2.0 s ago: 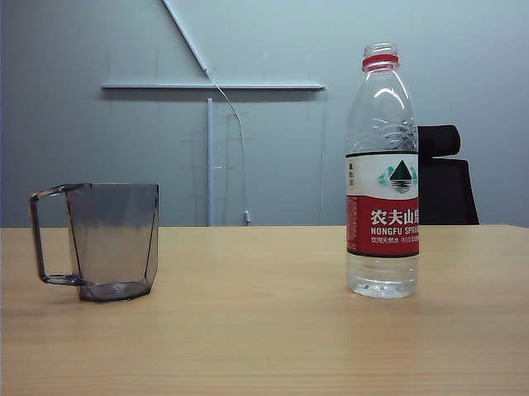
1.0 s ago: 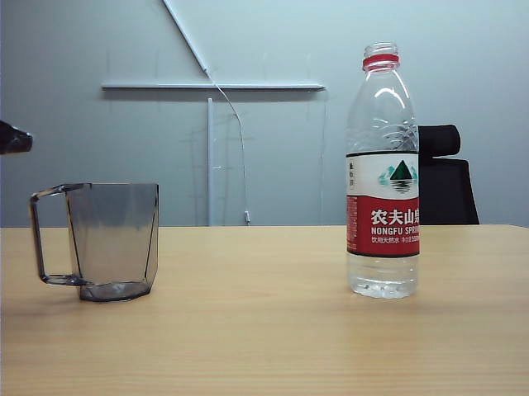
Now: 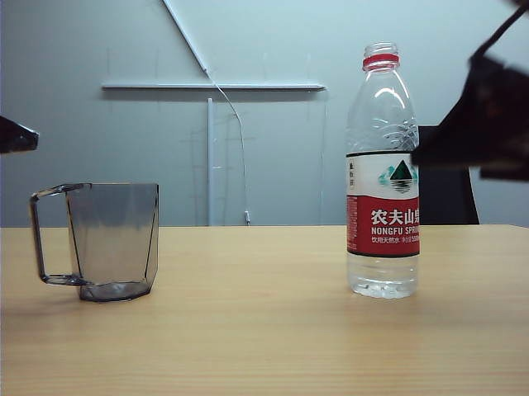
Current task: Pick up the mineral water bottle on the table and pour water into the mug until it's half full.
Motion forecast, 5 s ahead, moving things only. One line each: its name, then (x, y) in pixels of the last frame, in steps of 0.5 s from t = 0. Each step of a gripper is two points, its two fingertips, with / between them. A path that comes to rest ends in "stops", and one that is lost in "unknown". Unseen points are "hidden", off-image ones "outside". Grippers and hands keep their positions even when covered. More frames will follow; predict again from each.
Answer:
clear water bottle with red label: (382, 175) (382, 175) (382, 175) (382, 175) (370, 164) (309, 141) (234, 124) (224, 143) (231, 147) (228, 155) (230, 162)
robot's left gripper: (39, 141)/(39, 141) (39, 141)/(39, 141) (39, 141)/(39, 141) (39, 141)/(39, 141) (31, 144)/(31, 144) outside outside outside outside outside outside
robot's right gripper: (415, 159)/(484, 172) (368, 185)/(434, 193) (330, 193)/(392, 200) (337, 190)/(386, 195) (340, 189)/(382, 194) (284, 151)/(318, 152) (215, 154)/(242, 137) (219, 180)/(234, 151) (232, 181)/(240, 148) (231, 194)/(236, 159) (235, 194)/(237, 158)

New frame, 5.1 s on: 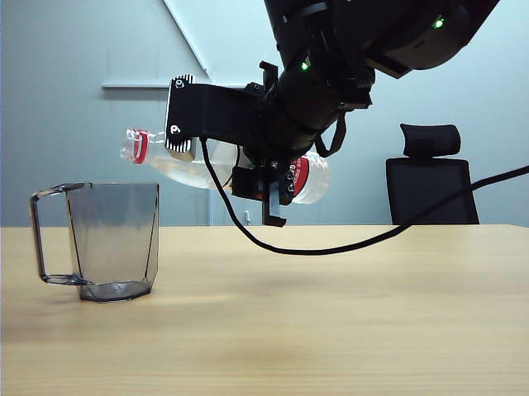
clear water bottle with red label: (230, 163) (236, 165) (239, 163) (241, 160) (242, 160) (244, 158) (243, 158) (244, 154) (244, 147) (237, 115) (288, 104)
robot's right gripper: (235, 194)/(237, 158) (243, 193)/(242, 158) (249, 193)/(245, 157) (249, 184)/(245, 148) (252, 183)/(246, 147) (252, 181)/(247, 145) (252, 180)/(247, 144) (242, 181)/(239, 144) (251, 176)/(256, 141) (226, 142)/(253, 116) (251, 115)/(290, 113)

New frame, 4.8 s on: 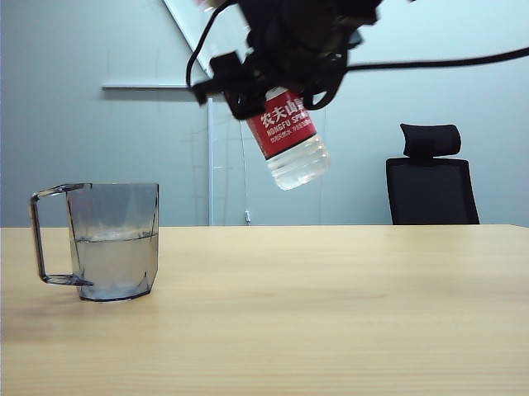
clear water bottle with red label: (257, 80) (321, 129) (366, 164) (368, 168) (370, 175) (379, 175) (373, 175) (374, 175) (381, 175) stops
robot's right gripper: (238, 112)/(274, 99) (282, 148)/(323, 151) (337, 179)/(379, 185) (326, 181)/(378, 187) (319, 184)/(389, 192) (345, 174)/(419, 185) (355, 160)/(430, 174) (347, 161)/(427, 173) (412, 94)/(492, 123) (521, 69)/outside outside

